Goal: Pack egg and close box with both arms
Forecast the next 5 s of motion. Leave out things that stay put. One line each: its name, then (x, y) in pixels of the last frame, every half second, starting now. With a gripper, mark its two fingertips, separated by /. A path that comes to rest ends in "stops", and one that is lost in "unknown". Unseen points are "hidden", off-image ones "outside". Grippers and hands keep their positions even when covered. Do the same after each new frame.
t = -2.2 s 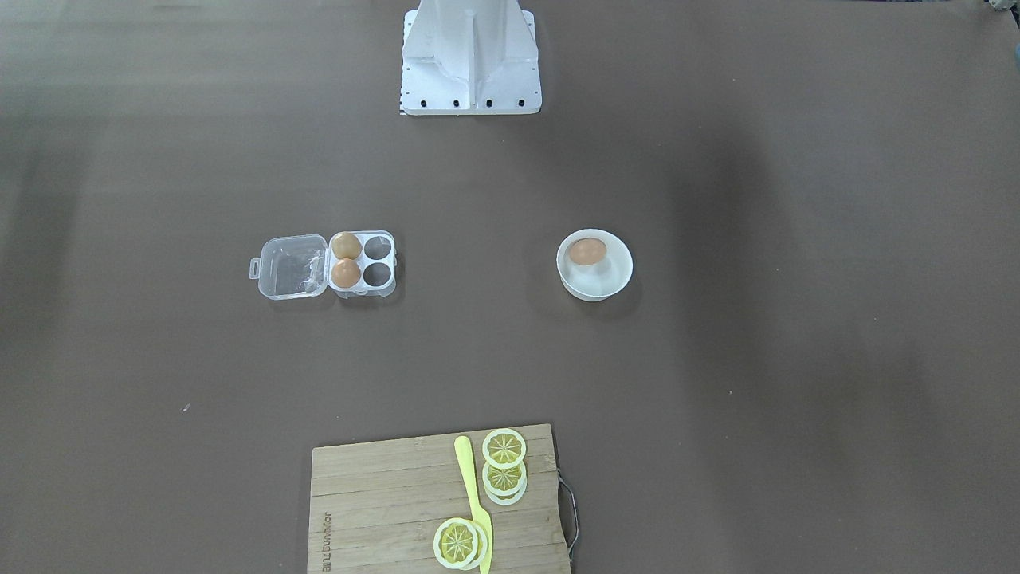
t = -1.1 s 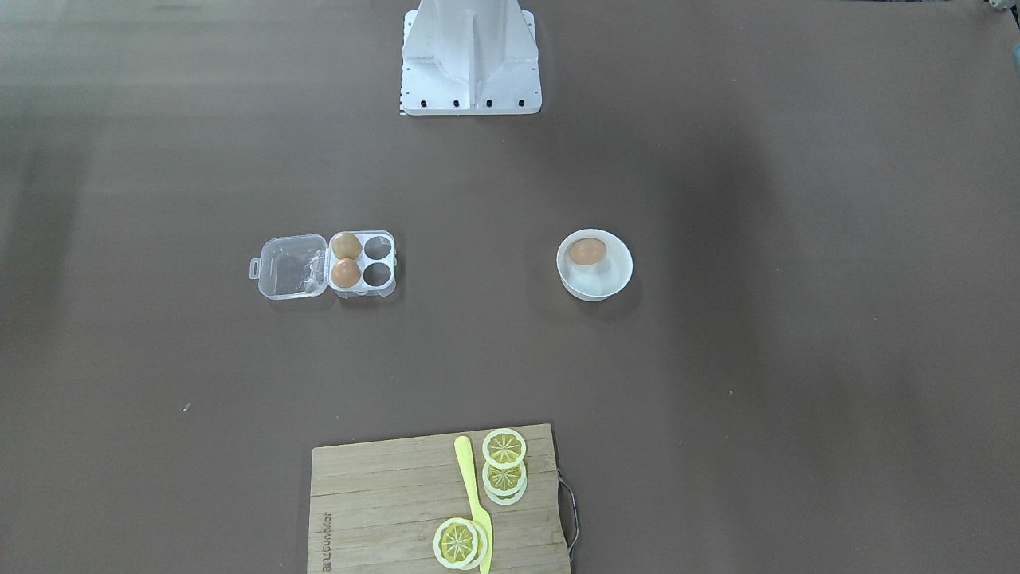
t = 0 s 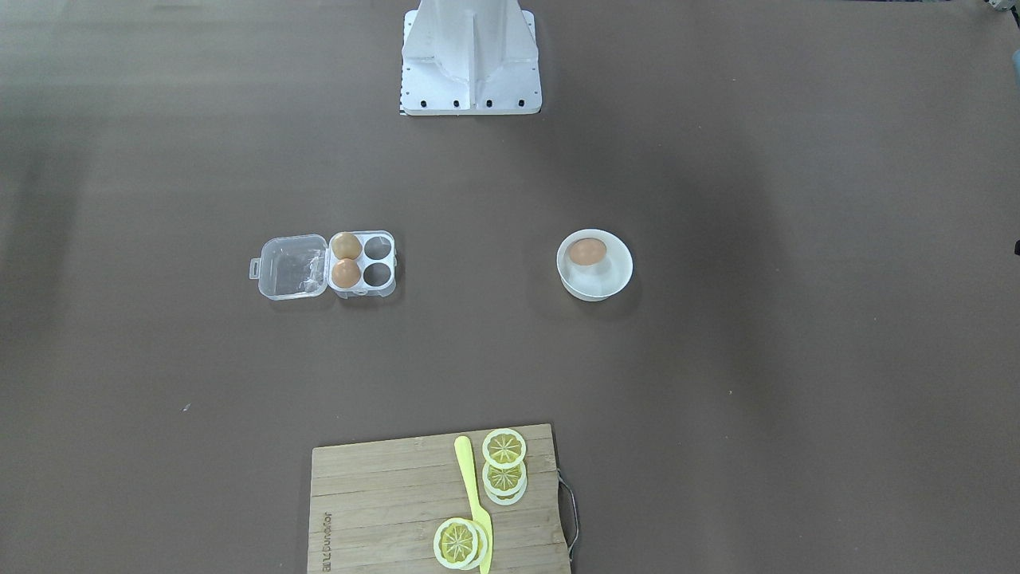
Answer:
robot's left gripper: outside/(1018, 245) (1015, 343)/(933, 303) (827, 349)/(762, 302) (667, 309)/(622, 263) (627, 282)/(599, 240) (601, 266)/(581, 229) (591, 257)/(574, 223) (599, 265)/(580, 230) (601, 278)/(581, 244) stops

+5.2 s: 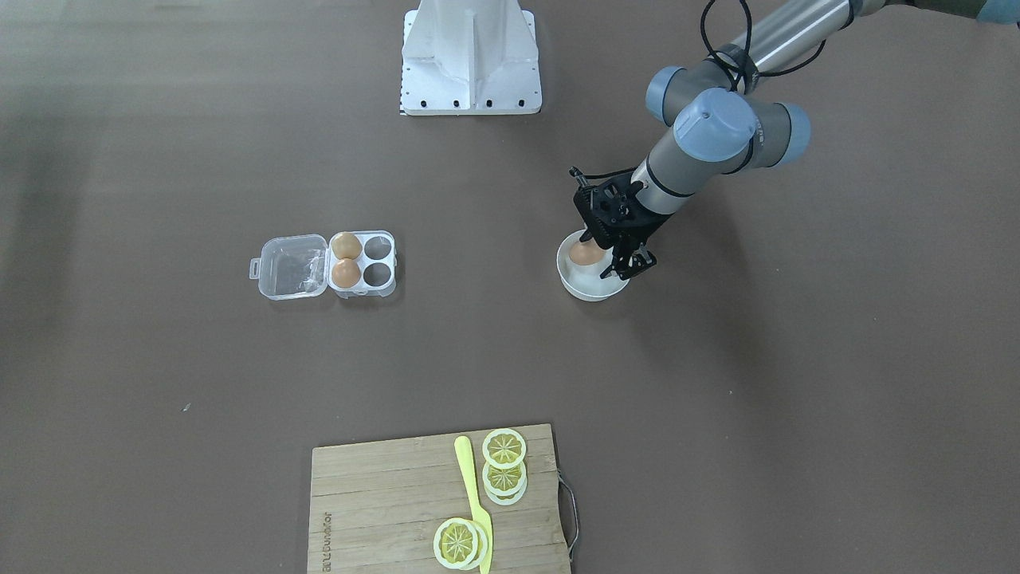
brown egg: (586, 250) (586, 249) (587, 250) (588, 252) (590, 253) (557, 248) (521, 241) (484, 234) (438, 225) (392, 215) (366, 214)
robot's left gripper: (601, 279)/(581, 245) (594, 274)/(575, 240) (594, 272)/(576, 242) (594, 274)/(577, 245) (592, 273)/(578, 248) (584, 268)/(572, 245) (544, 259)/(532, 234) (481, 255)/(472, 228) (427, 236)/(421, 210) (381, 227)/(375, 201) (353, 237)/(346, 212)

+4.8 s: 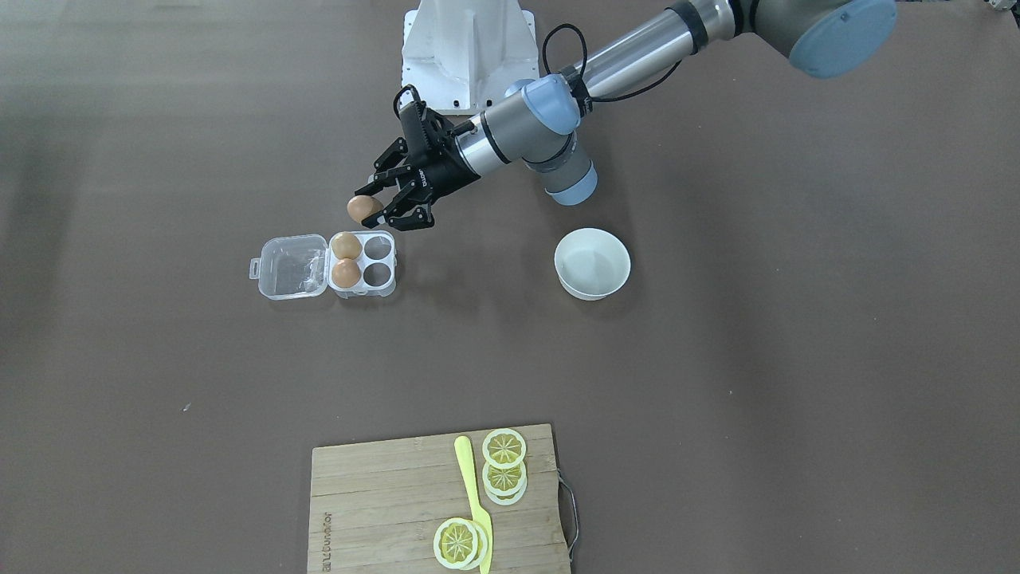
brown egg: (365, 209) (368, 222) (371, 235) (370, 238) (368, 240) (366, 237) (364, 233) (368, 236) (373, 242) stops
robot's left gripper: (358, 232)/(352, 207) (359, 249)/(352, 224) (365, 257)/(357, 233) (360, 259)/(352, 235) (362, 263)/(354, 240) (362, 259)/(354, 235) (359, 254)/(351, 231) (358, 255)/(350, 232) (362, 260)/(348, 221) (364, 263)/(347, 218) (379, 258)/(362, 234)

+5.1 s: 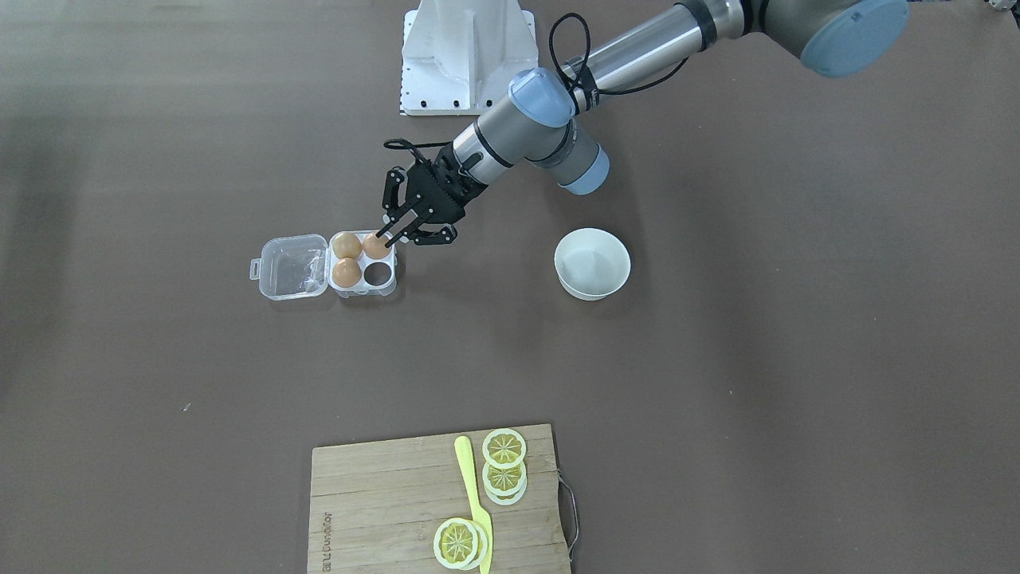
robot's left gripper: (382, 256)/(368, 240) (401, 247)/(401, 247) (399, 249)/(398, 249) (397, 269)/(396, 269) stops
robot's right gripper: outside outside outside outside (17, 237)/outside (103, 229)/(60, 241) (212, 253)/(166, 264) (249, 267)/(209, 280) (273, 268)/(240, 282) (271, 270)/(249, 279) (268, 268)/(248, 277)

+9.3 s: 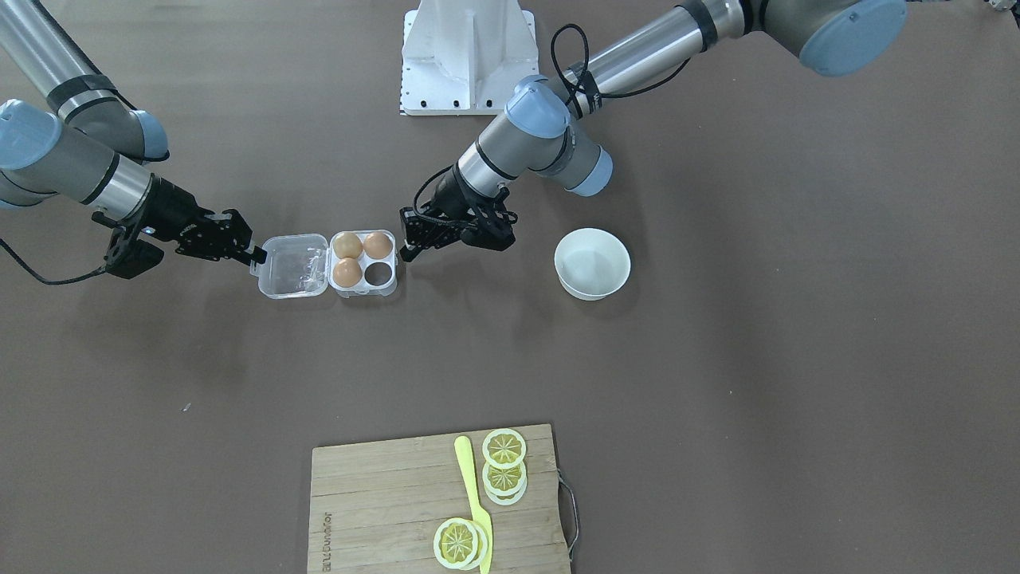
robot's right gripper: (267, 260)/(260, 264) (265, 262)/(260, 264) (263, 261)/(260, 262) (264, 258)/(261, 259) (266, 253)/(263, 255) (269, 250)/(266, 252) (271, 247)/(269, 248) (275, 242)/(272, 244) (284, 240)/(281, 241) (301, 243)/(298, 245) (312, 243)/(308, 245)

